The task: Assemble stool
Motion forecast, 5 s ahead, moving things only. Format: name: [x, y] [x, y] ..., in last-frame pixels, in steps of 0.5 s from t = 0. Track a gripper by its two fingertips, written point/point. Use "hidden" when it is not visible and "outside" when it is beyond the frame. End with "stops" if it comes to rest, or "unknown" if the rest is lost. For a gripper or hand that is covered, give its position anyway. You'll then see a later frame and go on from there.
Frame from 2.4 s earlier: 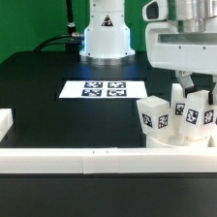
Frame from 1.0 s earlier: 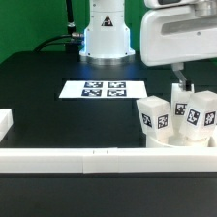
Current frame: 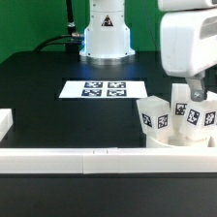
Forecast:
white tagged stool leg: [155, 119] [155, 119] [155, 119] [154, 119] [154, 119] [154, 118] [154, 117] [154, 116] [158, 119] [168, 125] [168, 125]
white tagged stool leg: [182, 108] [182, 108] [182, 108] [182, 108] [182, 108] [181, 108] [182, 107] [182, 107] [177, 106] [166, 106] [166, 106]
gripper: [202, 99]/outside [203, 100]/[208, 88] [213, 103]/[196, 92] outside/[189, 95] [212, 105]/[192, 98] [209, 105]/[194, 99] [202, 104]/[199, 99] [199, 103]/[205, 99] [196, 103]/[214, 101] [196, 102]/outside [192, 102]/[215, 104]

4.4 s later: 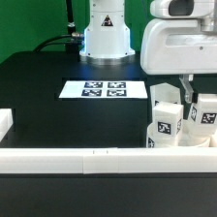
white tagged stool leg: [203, 117] [202, 117] [197, 117] [197, 116] [194, 116] [191, 117] stops
white tagged stool leg: [166, 106] [166, 106] [166, 106] [167, 106] [164, 106] [162, 107] stops
gripper: [196, 102]/outside [194, 101]/[215, 103] [189, 101]/[209, 104] [195, 100]/[204, 105] [202, 98]/[205, 105] [202, 87]/[213, 95] [195, 85]/outside [196, 79]/outside [194, 84]/outside [196, 86]/outside [204, 99]/[215, 84]

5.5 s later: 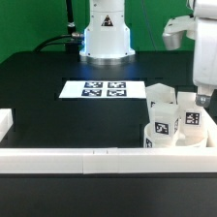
white tagged stool leg: [191, 117] [191, 117] [192, 118] [190, 118] [191, 118] [197, 118] [199, 117] [200, 117] [201, 117] [203, 118] [203, 117]
white tagged stool leg: [164, 126] [164, 126] [165, 126] [163, 126] [162, 125] [162, 124] [158, 119] [158, 115] [159, 117] [160, 120] [160, 116]
white tagged stool leg: [162, 107] [162, 107] [162, 107] [162, 106] [162, 107] [167, 107] [172, 106] [176, 104] [174, 105] [172, 105] [173, 104]
round white stool seat: [176, 141] [176, 141] [176, 142] [175, 142] [175, 142] [177, 142] [176, 140] [176, 137] [177, 138] [177, 139] [176, 137]
gripper: [203, 103]/[201, 86] [196, 108]/[190, 90] [193, 107]/[191, 96] [191, 107]/[189, 97] [187, 105]/[194, 98] [189, 102]/[206, 99] [190, 101]/[211, 101] [193, 98]/[215, 102] [198, 98]/[215, 104] [204, 98]/[215, 105] [210, 100]/[211, 105]

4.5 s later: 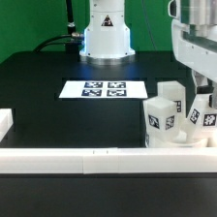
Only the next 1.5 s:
white tagged stool leg: [203, 118] [203, 117] [198, 117] [198, 117]
white tagged stool leg: [160, 120] [160, 116] [153, 116] [153, 116]
round white stool seat: [177, 139] [176, 137] [172, 136] [172, 136]
gripper: [204, 98]/[215, 105] [210, 100]/[211, 105] [212, 96]/[210, 103] outside

